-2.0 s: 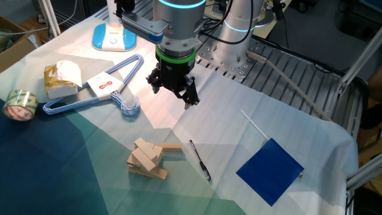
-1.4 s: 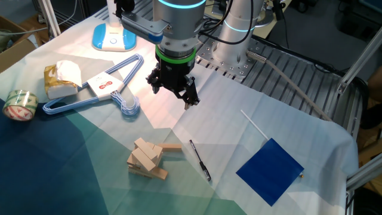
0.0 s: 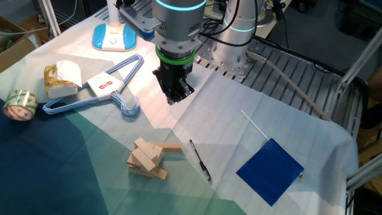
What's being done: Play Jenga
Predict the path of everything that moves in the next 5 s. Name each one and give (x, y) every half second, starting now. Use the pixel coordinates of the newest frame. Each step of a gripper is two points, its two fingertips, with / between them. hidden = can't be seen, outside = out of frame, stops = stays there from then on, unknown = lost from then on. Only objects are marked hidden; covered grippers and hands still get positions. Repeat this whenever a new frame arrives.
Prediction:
gripper: (173, 103)/(171, 102) (172, 102)/(172, 102) (173, 101)/(173, 101) (174, 102)/(174, 102) (174, 102)/(174, 102) (176, 106)/(176, 106) (177, 108)/(177, 108) (177, 109)/(177, 109) (175, 120)/(175, 120) (172, 129)/(172, 129) (166, 134)/(166, 134)

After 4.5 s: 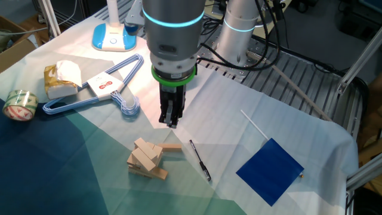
gripper: (173, 126)/(173, 126) (166, 133)/(166, 133) (169, 138)/(169, 138) (173, 144)/(173, 144) stops

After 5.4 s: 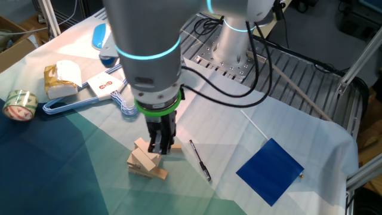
gripper: (169, 151)/(169, 151) (162, 162)/(162, 162) (164, 172)/(164, 172) (165, 178)/(165, 178) (162, 181)/(162, 181) (162, 182)/(162, 182) (161, 184)/(161, 184) (159, 186)/(161, 182) (160, 183)/(163, 177) (163, 176)/(166, 170) (163, 176)/(166, 170)

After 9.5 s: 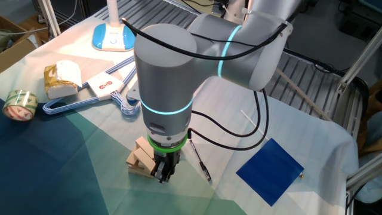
wooden Jenga block: (157, 171) (157, 171) (158, 171) (160, 172) (164, 173) (165, 173) (165, 173) (167, 173) (170, 173) (174, 174) (174, 176)
gripper: (167, 179)/(170, 173) (168, 179)/(170, 173) (168, 179)/(171, 173) (171, 180)/(174, 173) (174, 180)/(177, 174) (175, 180)/(178, 174) (175, 181)/(178, 174) (178, 181)/(180, 174) (181, 181)/(184, 175) (184, 182)/(187, 175) (182, 186)/(185, 179)

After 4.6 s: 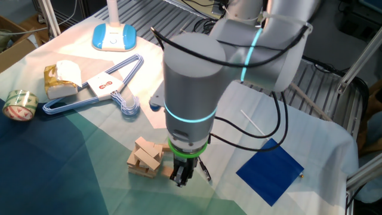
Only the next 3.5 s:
gripper: (184, 182)/(187, 176) (182, 186)/(185, 179) (182, 187)/(186, 177) (182, 186)/(190, 165) (186, 177)/(188, 166) (187, 168)/(187, 168) (186, 164)/(186, 164) (176, 159)/(176, 159)

